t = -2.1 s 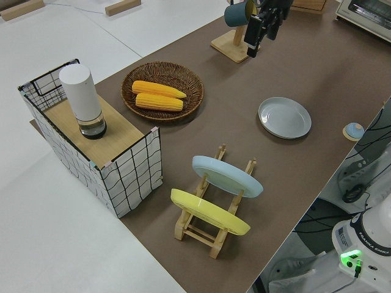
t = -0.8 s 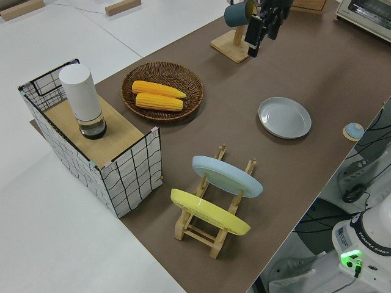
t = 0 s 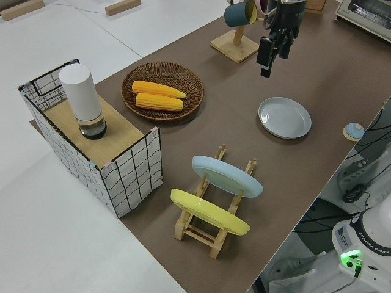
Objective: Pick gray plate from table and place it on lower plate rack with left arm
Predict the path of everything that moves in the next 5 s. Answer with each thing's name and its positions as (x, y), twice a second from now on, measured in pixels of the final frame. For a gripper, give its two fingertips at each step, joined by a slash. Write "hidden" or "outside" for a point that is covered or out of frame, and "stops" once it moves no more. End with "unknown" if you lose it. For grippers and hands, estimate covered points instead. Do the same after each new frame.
gray plate: (285, 118) (285, 118) (285, 118) (285, 118) (285, 118) (285, 118) (284, 118) (284, 118) (283, 114) (282, 98) (286, 82)
black robot gripper: (266, 76)/(284, 57) (263, 91)/(281, 73) (260, 106)/(277, 88) (259, 119)/(275, 101) (261, 127)/(277, 110) (262, 136)/(278, 120) (264, 135)/(275, 123) (267, 133)/(273, 126) (268, 127)/(270, 124) (267, 107)/(269, 104) (270, 91)/(273, 88)

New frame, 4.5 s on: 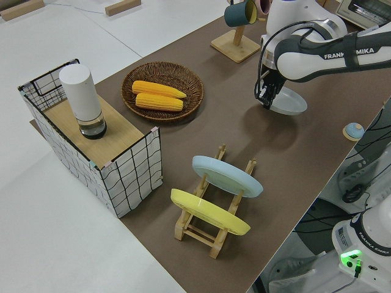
gray plate: (282, 100) (285, 83) (284, 80) (275, 95) (265, 111) (255, 127) (251, 135) (247, 140) (244, 146) (242, 148) (241, 150)
black robot gripper: (266, 108)/(269, 105) (270, 92)/(273, 89) (269, 84)/(271, 81) (261, 91)/(263, 87) (255, 101)/(258, 98) (250, 112)/(252, 109) (246, 119)/(249, 116) (243, 124)/(245, 121) (240, 127)/(243, 125) (241, 114)/(247, 115) (242, 100)/(252, 101)

